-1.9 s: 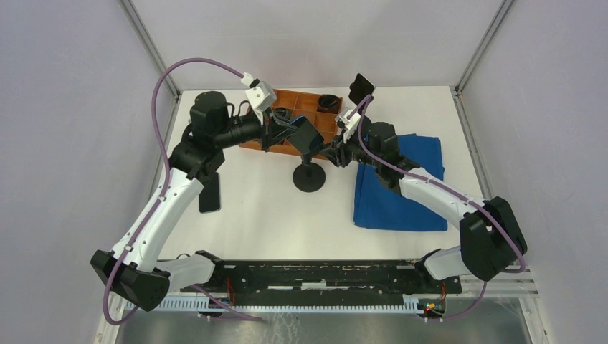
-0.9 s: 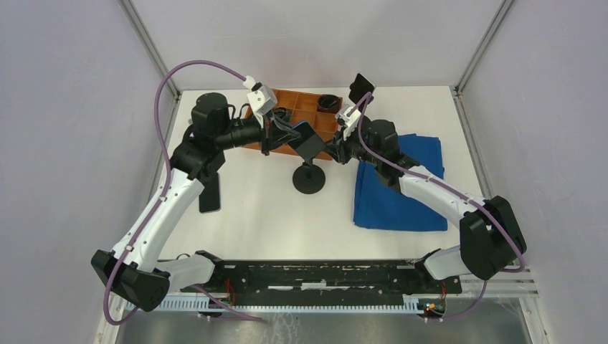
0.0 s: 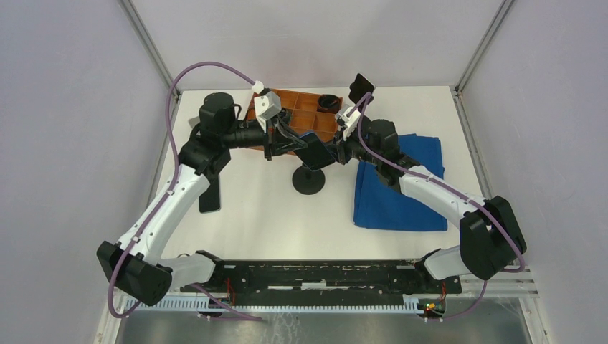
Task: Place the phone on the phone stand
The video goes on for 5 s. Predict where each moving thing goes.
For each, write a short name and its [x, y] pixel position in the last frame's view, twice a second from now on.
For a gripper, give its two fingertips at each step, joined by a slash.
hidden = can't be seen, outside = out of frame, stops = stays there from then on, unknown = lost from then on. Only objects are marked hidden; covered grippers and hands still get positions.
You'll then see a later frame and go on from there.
blue-edged phone: [314, 150] [320, 158] [323, 163] [322, 163] [321, 165] [317, 167] [318, 171] [319, 175] [317, 176] stops
black round-base phone stand: [310, 170] [310, 173] [310, 176] [309, 177] [308, 178] [306, 180] [305, 184] [304, 187] stops
robot's left gripper: [307, 142]/[307, 143] [314, 148]/[314, 149] [319, 154]/[319, 155] [319, 153]/[319, 154] [318, 156]/[319, 157] [316, 158]/[317, 159] [316, 163]/[316, 165] [316, 166]/[316, 167] [315, 167]/[315, 168] stops
robot's right gripper: [321, 147]/[323, 145] [320, 148]/[322, 146] [319, 149]/[320, 147] [317, 152]/[319, 150] [316, 153]/[318, 151] [315, 154]/[316, 152] [311, 159]/[313, 157] [309, 162]/[310, 160] [309, 162]/[310, 160] stops

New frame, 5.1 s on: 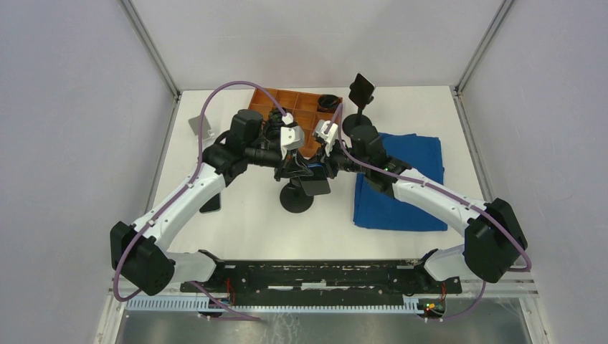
blue-edged phone: [314, 179] [314, 178] [313, 178] [314, 181] [314, 181] [311, 179] [306, 176] [302, 172] stops
robot's left gripper: [312, 170]/[312, 171] [310, 169]/[310, 170] [308, 169]/[309, 170] [312, 171]/[312, 172] [312, 170]/[312, 171] [308, 168]/[308, 170] [304, 166]/[304, 168] [301, 163]/[302, 165] [298, 160]/[299, 161] stops

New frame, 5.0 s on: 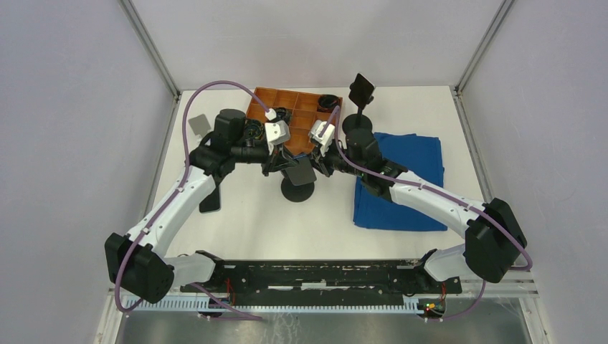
blue-edged phone: [300, 169] [309, 178] [311, 180] [306, 176] [302, 171] [298, 166] [297, 163] stops
robot's left gripper: [298, 161]/[298, 163] [307, 169]/[307, 171] [310, 172]/[310, 174] [303, 167]/[303, 168] [298, 161]/[298, 163] [295, 156]/[295, 158] [293, 154]/[294, 155] [293, 153]/[294, 154] stops

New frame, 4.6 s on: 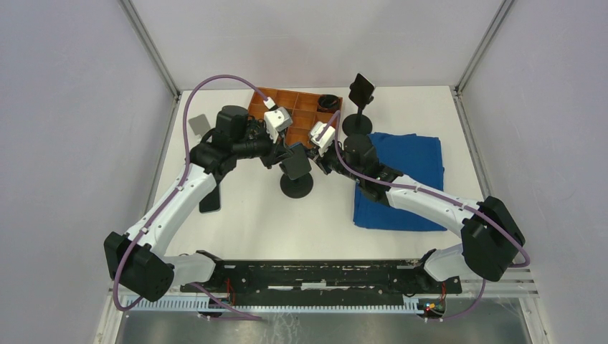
blue-edged phone: [295, 161] [295, 159] [295, 158] [296, 157] [296, 156] [295, 155] [294, 153] [275, 139] stops
black round-base phone stand: [296, 174] [297, 173] [297, 172] [297, 171] [297, 170] [297, 169] [297, 168] [273, 156] stops
robot's left gripper: [291, 151]/[292, 152] [290, 149]/[291, 150] [290, 147]/[291, 148] [292, 146]/[293, 147] [291, 144]/[292, 145] [291, 144]/[292, 145] [291, 145]/[292, 146] [274, 133]/[275, 133] stops
robot's right gripper: [309, 151]/[310, 150] [310, 150]/[311, 148] [311, 149]/[312, 148] [312, 148]/[313, 147] [311, 147]/[312, 145] [310, 148]/[311, 147] [309, 151]/[311, 149] [308, 167]/[312, 163] [308, 171]/[315, 160] [316, 181]/[322, 159] [319, 185]/[324, 161]

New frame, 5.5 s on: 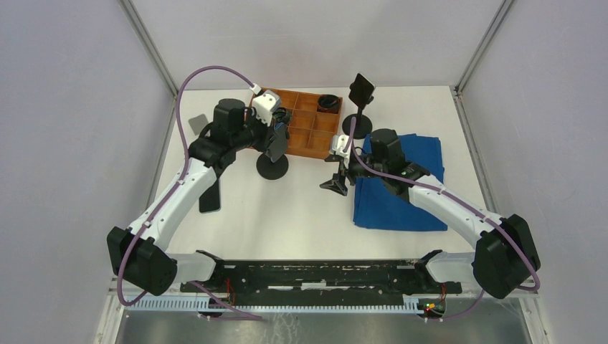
blue-edged phone: [276, 141] [284, 148] [293, 152] [290, 147] [274, 139] [252, 132] [250, 133] stops
black round-base phone stand: [273, 156] [285, 163] [295, 167] [291, 163] [274, 156] [251, 151] stops
robot's left gripper: [278, 135]/[279, 135] [284, 140]/[285, 140] [296, 145]/[296, 146] [295, 138]/[296, 138] [265, 126]/[267, 127] [246, 121]/[251, 122] [232, 113]/[252, 118] [211, 107]/[240, 111] [183, 110]/[216, 107] [174, 116]/[205, 108] [180, 124]/[208, 117]

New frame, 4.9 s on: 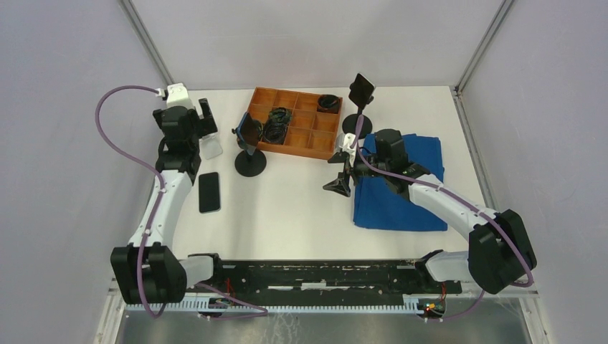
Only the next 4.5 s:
robot's left gripper: [178, 123]/[206, 115] [185, 125]/[212, 119] [188, 132]/[214, 126] [190, 133]/[215, 127] [189, 134]/[214, 126] [192, 133]/[215, 125] [189, 133]/[210, 126] [193, 130]/[214, 122] [194, 129]/[211, 122] [190, 125]/[208, 118]

